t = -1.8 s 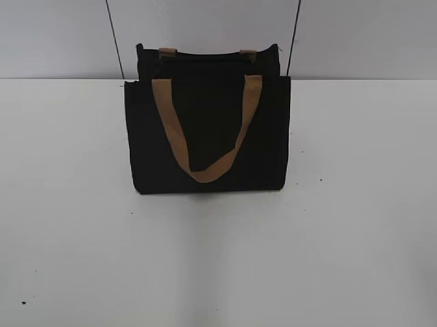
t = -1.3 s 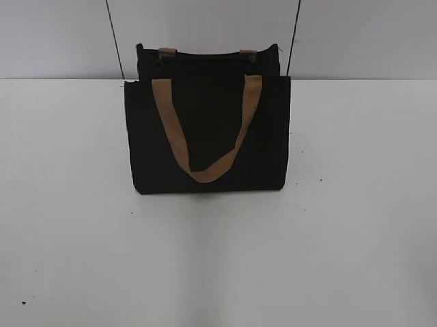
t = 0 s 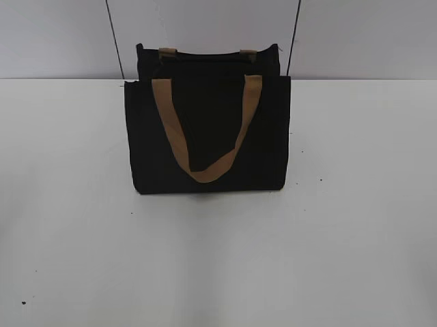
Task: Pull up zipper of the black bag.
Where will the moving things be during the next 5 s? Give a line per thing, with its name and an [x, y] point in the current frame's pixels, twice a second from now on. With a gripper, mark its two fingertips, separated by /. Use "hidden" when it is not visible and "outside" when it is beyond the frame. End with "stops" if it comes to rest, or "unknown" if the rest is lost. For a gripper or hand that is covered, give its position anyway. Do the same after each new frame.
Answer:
robot's left gripper: outside outside [25, 89]/[52, 93] [72, 111]/[92, 114] [117, 123]/[133, 129] [135, 125]/[149, 134] [142, 122]/[154, 128] [144, 131]/[145, 132] [142, 131]/[149, 135] [147, 124]/[160, 130] [148, 122]/[151, 123]

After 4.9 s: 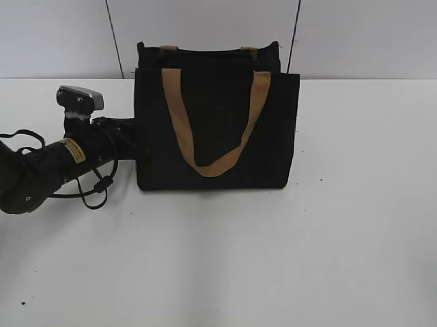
metal zipper pull with ring: hidden hidden [118, 64] [115, 50] [127, 56] [127, 59] [129, 61] [130, 63] [131, 61] [131, 53] [132, 49]
robot's left gripper: [147, 122]/[152, 124] [147, 119]/[149, 120] [128, 90]/[129, 91] [106, 61]/[107, 62] [87, 45]/[89, 46] [74, 36]/[76, 37] [70, 42]/[71, 43] [88, 46]/[90, 47] [88, 43]/[90, 44] [85, 17]/[87, 17] [84, 7]/[86, 8]
robot's right gripper: outside outside outside outside outside outside outside outside [400, 69]/[422, 64] [254, 19]/[278, 11] [156, 46]/[178, 32]

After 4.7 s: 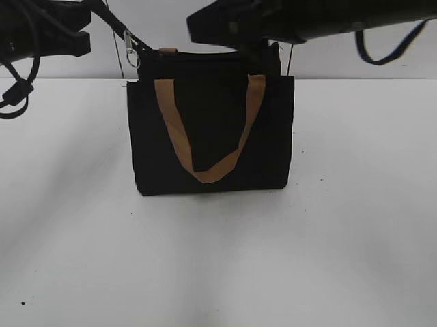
metal zipper pull with ring: [132, 50] [132, 48] [133, 45] [133, 42] [131, 41] [130, 40] [130, 37] [146, 46] [176, 56] [212, 52] [250, 47]
robot's left gripper: [84, 12]/[86, 12] [84, 7]/[86, 7] [84, 5]/[86, 6] outside/[86, 0] outside/[86, 0] outside [85, 1]/[87, 1] [85, 13]/[86, 14] [80, 20]/[81, 20] [68, 25]/[70, 25] [67, 29]/[69, 30]
robot's right gripper: [200, 29]/[224, 17] [148, 51]/[169, 37] [137, 64]/[159, 56] [133, 66]/[154, 59] [120, 69]/[142, 61] [129, 62]/[144, 56] [136, 57]/[136, 57] [149, 48]/[149, 48] [185, 69]/[185, 69] [217, 57]/[217, 57] [259, 52]/[259, 52]

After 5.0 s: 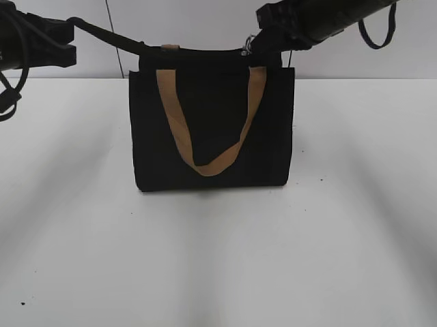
metal zipper pull with ring: [249, 46] [255, 57] [258, 66] stops
robot's left gripper: [67, 29]/[69, 30] [68, 30]/[69, 30] [67, 30]/[69, 30] [67, 46]/[70, 47] [41, 80]/[76, 85] [1, 117]/[43, 116] outside outside outside stops
robot's right gripper: [255, 52]/[255, 52] [270, 57]/[270, 57] [259, 49]/[275, 51] [265, 34]/[287, 36] [293, 50]/[315, 46] [390, 86]/[421, 85] outside outside outside stops

